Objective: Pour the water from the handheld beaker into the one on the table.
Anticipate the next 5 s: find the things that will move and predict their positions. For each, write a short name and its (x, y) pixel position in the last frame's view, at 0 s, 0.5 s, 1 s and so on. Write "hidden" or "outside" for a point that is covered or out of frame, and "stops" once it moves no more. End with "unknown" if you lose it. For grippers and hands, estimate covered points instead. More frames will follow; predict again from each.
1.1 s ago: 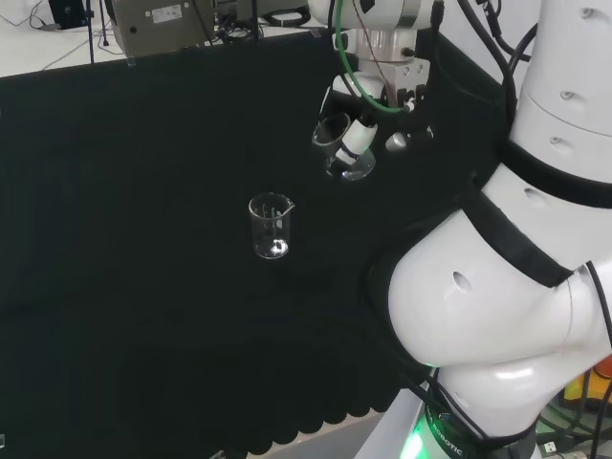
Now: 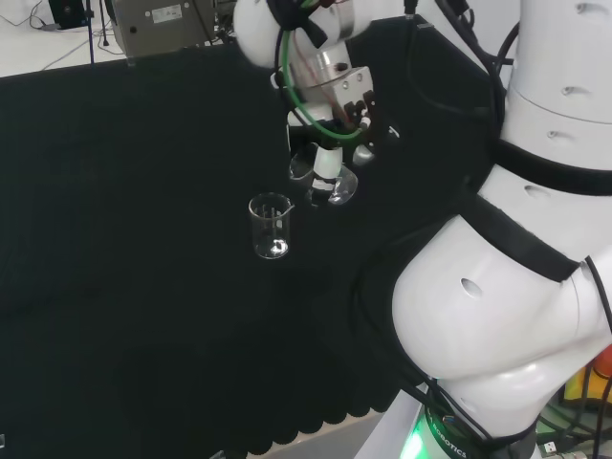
clear glass beaker: (323, 175) (317, 178) (312, 180) (309, 180) stops

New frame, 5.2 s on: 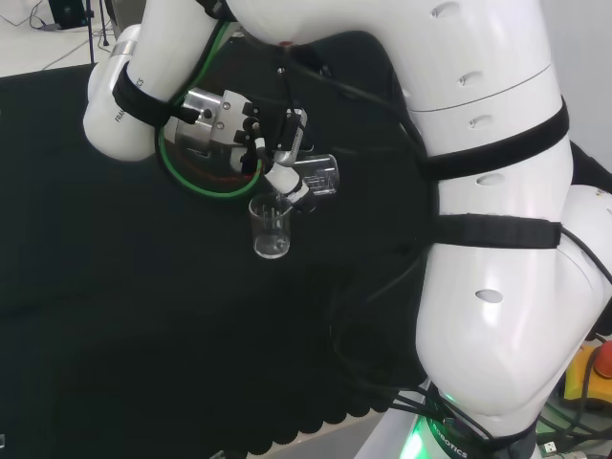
clear glass beaker: (305, 178) (304, 177) (303, 176) (303, 177) (302, 178) (299, 179) (297, 177) (297, 171) (297, 164) (299, 158) (299, 152)
robot's hand: (306, 195) (305, 194) (303, 193) (302, 193) (302, 194) (300, 196) (296, 194) (296, 189) (292, 182) (292, 176) (287, 164)

